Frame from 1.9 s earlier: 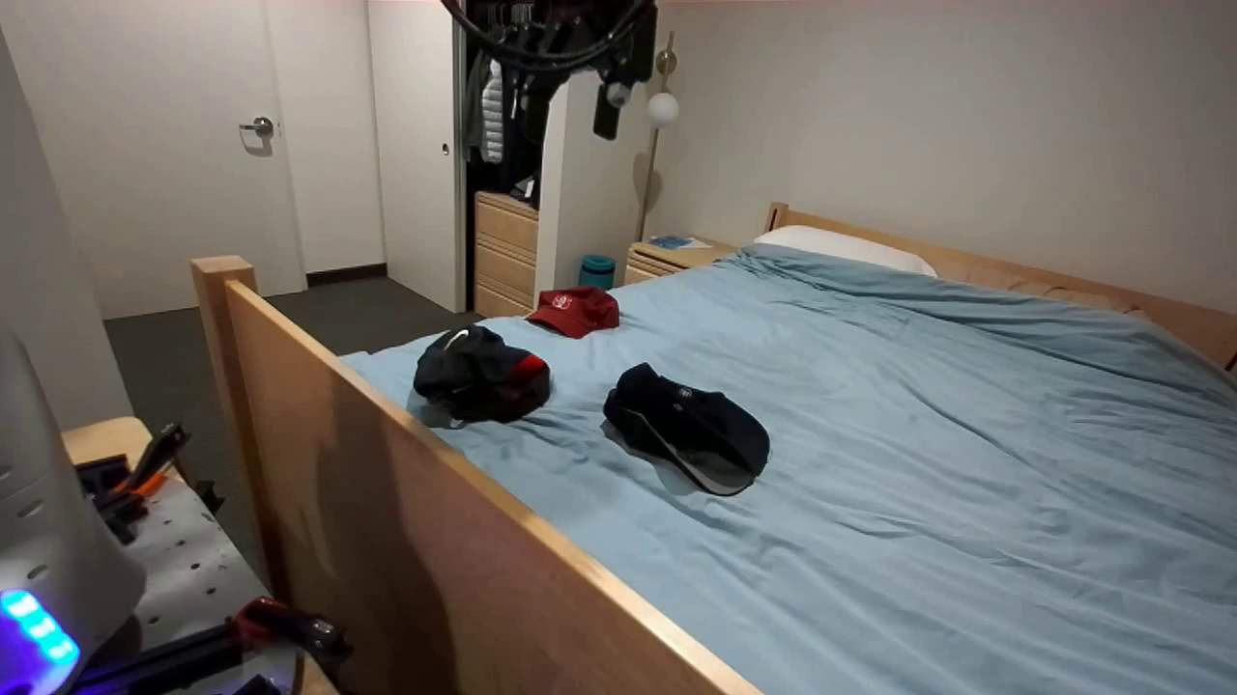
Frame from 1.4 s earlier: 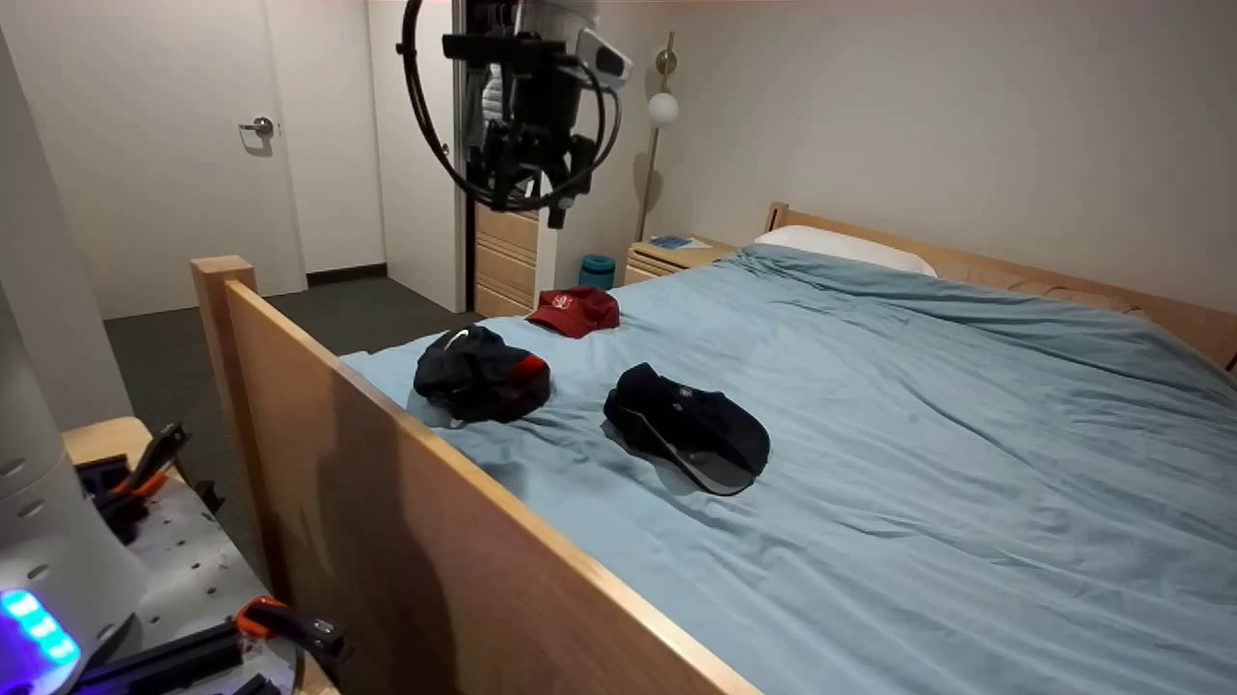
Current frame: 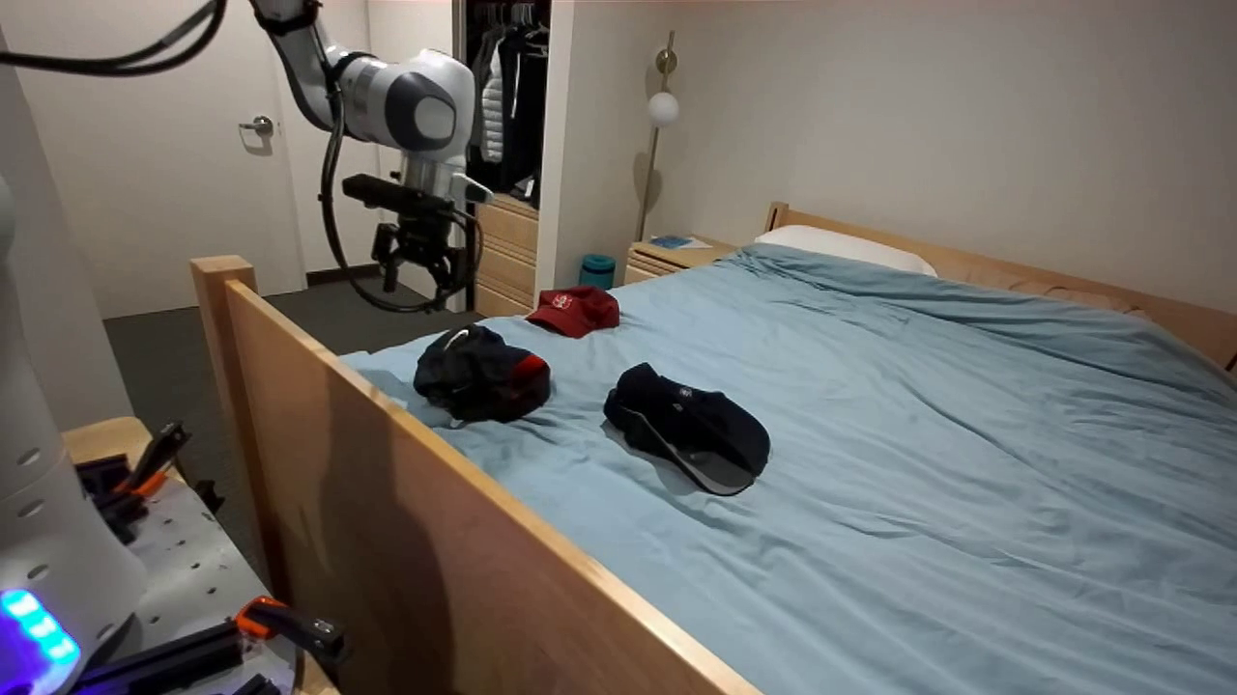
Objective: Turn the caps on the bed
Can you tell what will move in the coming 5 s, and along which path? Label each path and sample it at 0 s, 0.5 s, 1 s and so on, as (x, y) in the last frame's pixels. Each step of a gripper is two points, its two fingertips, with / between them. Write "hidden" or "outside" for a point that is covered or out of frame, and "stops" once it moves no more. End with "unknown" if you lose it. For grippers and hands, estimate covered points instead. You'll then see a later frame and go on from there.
gripper: (437, 310)/(392, 293) (420, 322)/(386, 316) (437, 325)/(415, 329) (452, 342)/(441, 354) (451, 344)/(445, 349) (474, 315)/(473, 316) (456, 333)/(446, 335) (462, 342)/(444, 351) (468, 350)/(450, 363) (472, 350)/(463, 357) (502, 310)/(501, 312)

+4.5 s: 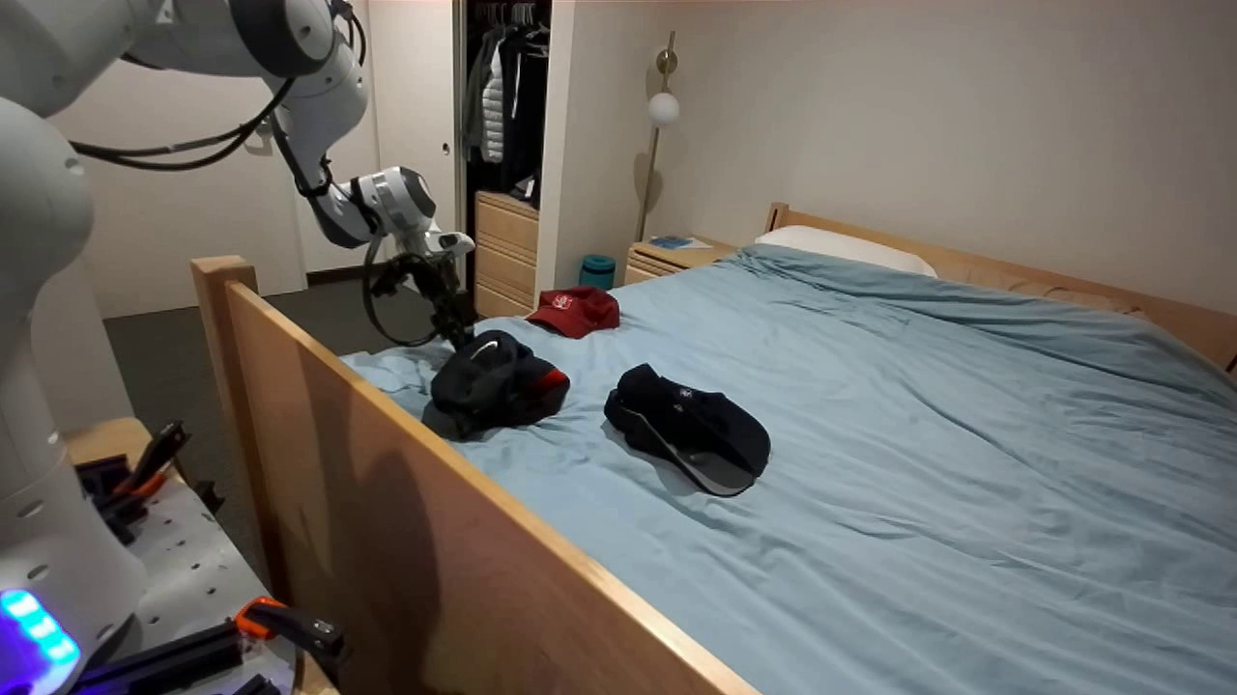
gripper: (473, 349)/(465, 355) (503, 309)/(502, 310) (504, 295)/(504, 295) (461, 293)/(455, 297) (485, 314)/(467, 327) (507, 325)/(485, 344) (513, 330)/(489, 341) (545, 318)/(507, 323) (566, 318)/(520, 323) (570, 330)/(523, 335) (563, 317)/(514, 321)

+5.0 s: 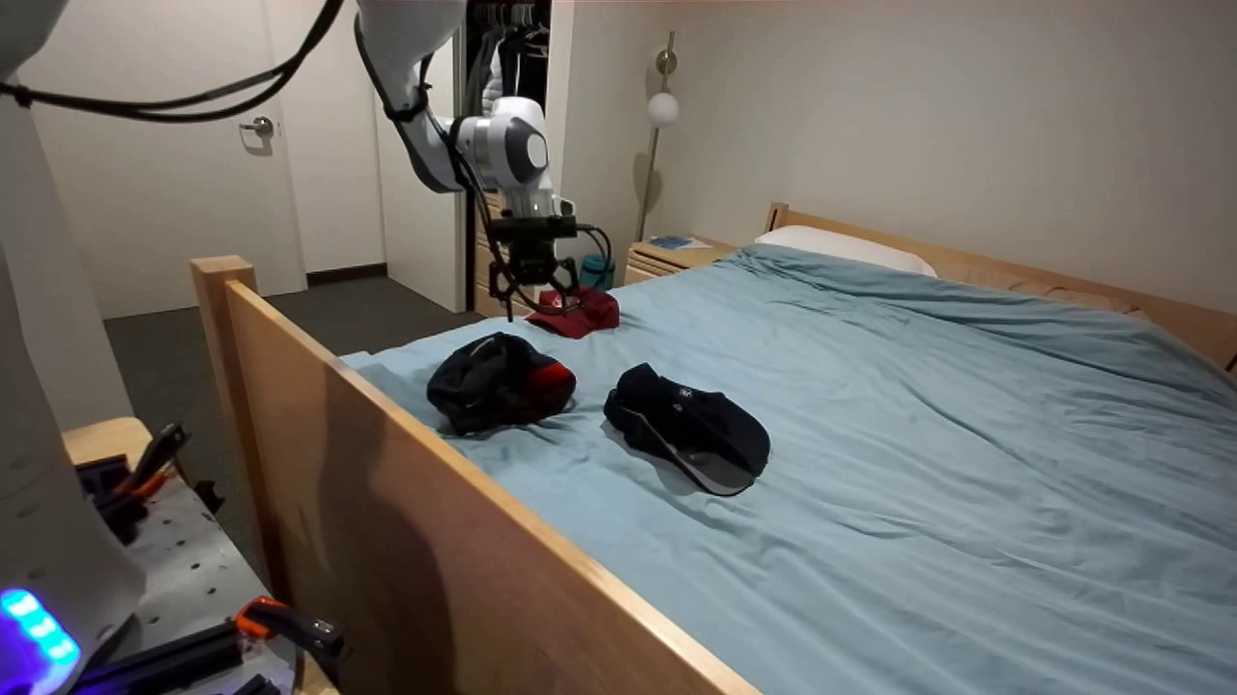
dark cap with white swoosh: (487, 380) (486, 382) (485, 384) (496, 381) (524, 359) (533, 323) (532, 305) (520, 289) (504, 273) (488, 256) (490, 263)
black and red cap: (506, 388) (506, 390) (505, 392) (512, 390) (538, 369) (544, 333) (546, 314) (534, 298) (516, 281) (498, 264) (498, 271)
gripper: (563, 317)/(514, 321) (538, 343)/(486, 338) (517, 377)/(471, 368) (524, 381)/(504, 380) (546, 357)/(541, 358) (552, 303)/(547, 304) (559, 300)/(555, 302) (531, 262)/(528, 264) (527, 253)/(525, 255) (510, 242)/(509, 244) (509, 251)/(510, 252)

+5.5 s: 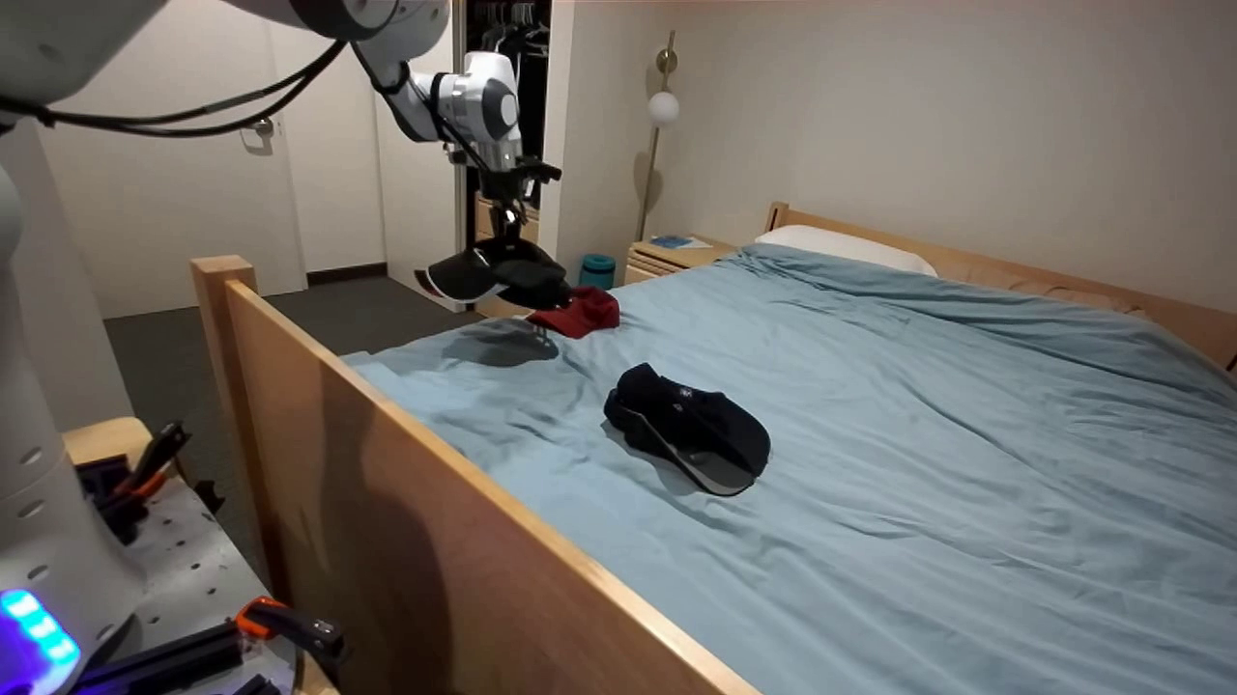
dark cap with white swoosh: (493, 270) (489, 292) (500, 314) (510, 332) (513, 339) (512, 338) (512, 338) (512, 338) (517, 332) (526, 302) (537, 263)
black and red cap: (499, 280) (481, 298) (483, 322) (488, 341) stops
gripper: (509, 260)/(510, 262) (494, 278)/(497, 279) (489, 299)/(492, 299) (513, 318)/(520, 318) (507, 319)/(529, 322) (498, 311)/(528, 317) (502, 303)/(530, 310) (511, 309)/(527, 314) (519, 307)/(521, 307) (545, 257)/(546, 258) (546, 229)/(547, 229)

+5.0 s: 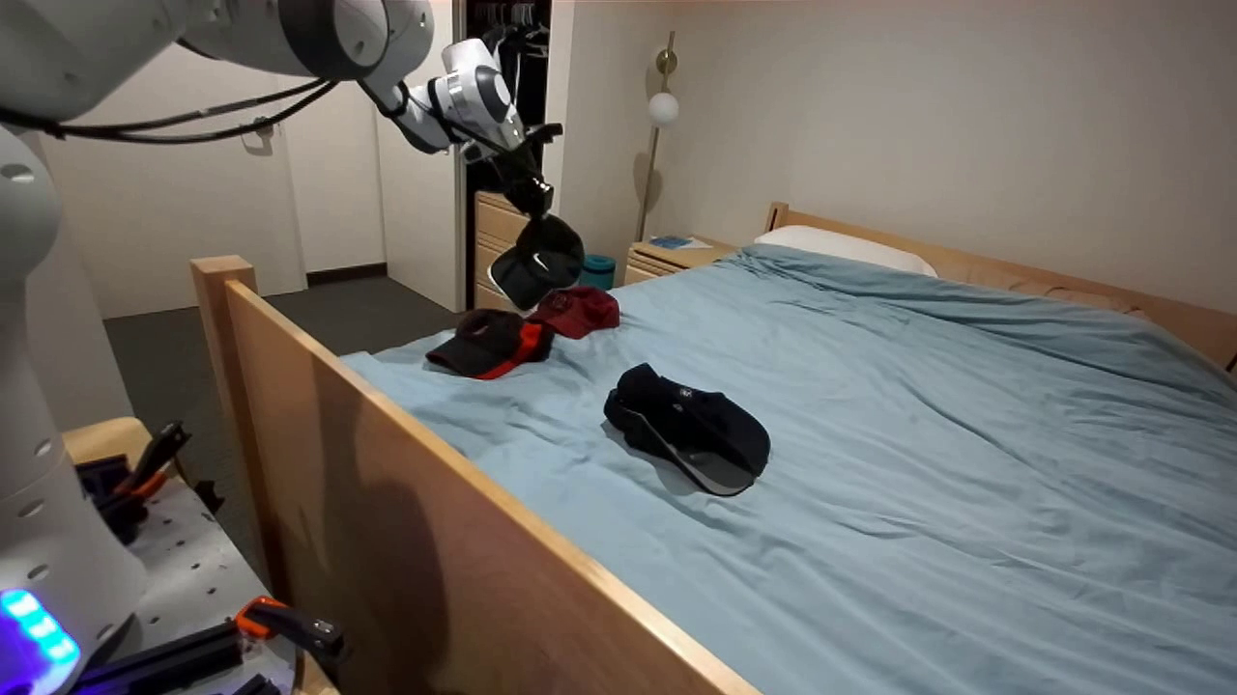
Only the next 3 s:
dark cap with white swoosh: (537, 263) (561, 261) (574, 266) (576, 286) (569, 291) (565, 295) (561, 298)
gripper: (546, 229)/(547, 229) (568, 228)/(569, 228) (581, 231)/(582, 231) (580, 251)/(581, 250) (565, 259)/(567, 257) (538, 261)/(553, 254) (505, 228)/(535, 224)

